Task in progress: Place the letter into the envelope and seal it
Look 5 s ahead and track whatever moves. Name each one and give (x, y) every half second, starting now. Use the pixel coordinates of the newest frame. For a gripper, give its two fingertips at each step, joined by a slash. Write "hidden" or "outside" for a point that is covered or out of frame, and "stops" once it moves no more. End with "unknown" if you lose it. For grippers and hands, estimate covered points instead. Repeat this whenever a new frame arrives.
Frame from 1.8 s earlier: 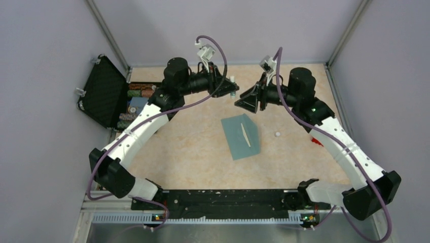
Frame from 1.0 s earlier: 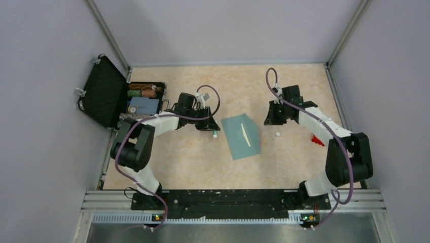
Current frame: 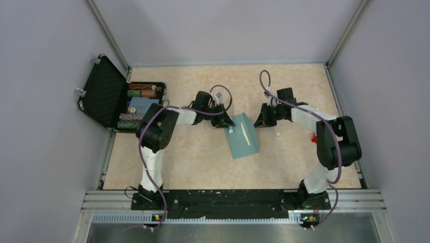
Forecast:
robot's right gripper: (254, 126)/(254, 126) (247, 130)/(247, 130) (241, 133)/(241, 133) (239, 134)/(239, 134) (236, 131)/(237, 131) (237, 136)/(238, 136) (239, 140)/(239, 140) (236, 129)/(236, 129) (239, 138)/(239, 138) (241, 133)/(241, 134) (241, 130)/(241, 130)

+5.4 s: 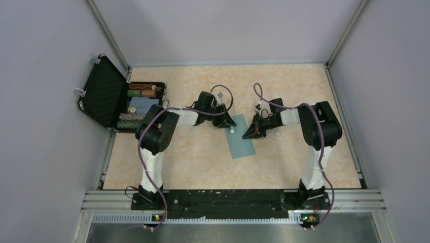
green and white glue stick: (231, 128) (231, 128) (231, 128) (232, 128) (226, 92) (223, 77) (223, 78) (223, 76) (224, 69) stops
robot's left gripper: (233, 127)/(236, 126) (234, 127)/(236, 126) (234, 127)/(236, 126) (234, 126)/(236, 125) (236, 90)/(238, 90) (227, 77)/(228, 81) (223, 92)/(224, 96) (229, 71)/(229, 74) (229, 66)/(230, 68) stops
robot's right gripper: (243, 137)/(243, 138) (239, 126)/(239, 126) (238, 137)/(238, 137) (238, 127)/(238, 127) (284, 89)/(285, 89) (266, 107)/(272, 98) (248, 86)/(253, 78) (228, 105)/(228, 93) (223, 90)/(224, 82) (223, 87)/(223, 79) (222, 86)/(223, 80)

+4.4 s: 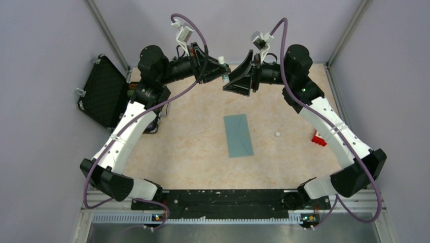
green and white glue stick: (224, 70) (224, 70) (223, 70) (223, 65) hidden (219, 81) (221, 81) (223, 80) (223, 79) hidden hidden
robot's left gripper: (229, 66)/(230, 68) (229, 67)/(230, 68) (229, 67)/(230, 69) (227, 62)/(229, 63) (223, 54)/(227, 55) (223, 76)/(225, 78) (228, 79)/(229, 82) (228, 77)/(229, 80) (228, 75)/(229, 77) (226, 59)/(230, 61) (216, 57)/(220, 58)
robot's right gripper: (223, 87)/(223, 79) (222, 86)/(223, 80) (222, 85)/(222, 80) (223, 75)/(224, 74) (223, 69)/(229, 65) (232, 101)/(234, 91) (222, 98)/(221, 91) (219, 92)/(219, 89) (219, 91)/(219, 89) (225, 72)/(227, 71) (232, 74)/(240, 67)

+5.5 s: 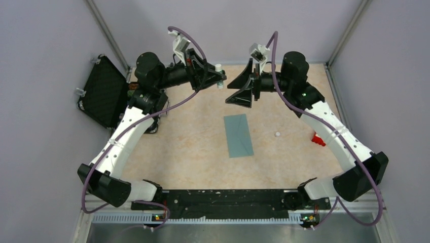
green and white glue stick: (219, 77) (220, 77) (223, 72) (231, 54) (218, 62) (224, 75) (226, 70) (226, 67) (226, 66) (226, 59) hidden
robot's left gripper: (225, 72)/(226, 75) (225, 72)/(226, 75) (226, 71)/(227, 73) (228, 49)/(232, 50) (222, 58)/(225, 59) (230, 72)/(231, 74) (231, 63)/(233, 66) (231, 63)/(233, 65) (232, 63)/(234, 65) (230, 52)/(234, 53) (225, 54)/(229, 56)
robot's right gripper: (225, 100)/(227, 87) (221, 93)/(221, 84) (219, 87)/(219, 85) (227, 64)/(229, 63) (237, 75)/(246, 64) (229, 97)/(231, 88) (225, 87)/(226, 81) (224, 83)/(226, 76) (224, 79)/(225, 76) (226, 66)/(227, 65) (229, 78)/(235, 73)

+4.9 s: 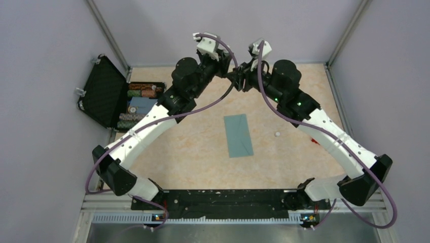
green and white glue stick: hidden (220, 93) (220, 107) (220, 107) (220, 107) (220, 107) (220, 107) (221, 109) (224, 117) (227, 123) (229, 123)
small white cap: (277, 134) (277, 134) (277, 134) (277, 134) (277, 134) (277, 134) (277, 134) (275, 132) (260, 123) (246, 115) (242, 118)
robot's left gripper: (227, 51)/(231, 53) (222, 91)/(224, 94) (224, 106)/(225, 109) (224, 107)/(225, 110) (224, 106)/(225, 109) (224, 107)/(225, 110) (224, 107)/(225, 110) (223, 109)/(224, 112) (224, 127)/(225, 130) (230, 123)/(231, 127) (233, 122)/(233, 126)
robot's right gripper: (227, 73)/(233, 69) (251, 119)/(262, 107) (270, 130)/(278, 123) (275, 132)/(281, 127) (275, 135)/(280, 130) (277, 137)/(280, 134) (277, 136)/(280, 134) (275, 132)/(277, 131) (257, 104)/(258, 102) (245, 115)/(246, 114) (241, 118)/(243, 117)

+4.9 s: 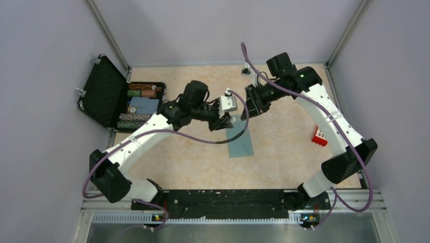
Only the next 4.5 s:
green and white glue stick: (229, 123) (230, 123) (231, 123) (233, 124) (234, 124) (234, 124) hidden (195, 140) (192, 144) (193, 144)
small white cap: (243, 118) (241, 118) (239, 119) (239, 119) hidden hidden hidden (194, 144) (191, 148) (192, 148)
robot's left gripper: (233, 122)/(233, 126) (235, 122)/(235, 126) (235, 122)/(236, 126) (236, 123)/(237, 126) (237, 123)/(238, 127) (237, 123)/(238, 126) (218, 133)/(220, 135) (196, 138)/(200, 138) (192, 143)/(195, 143) (191, 141)/(205, 142)
robot's right gripper: (241, 119)/(243, 117) (240, 118)/(241, 117) (239, 119)/(240, 118) (239, 120)/(241, 118) (239, 121)/(241, 120) (238, 120)/(244, 120) (262, 103)/(274, 99) (268, 105)/(285, 98) stops

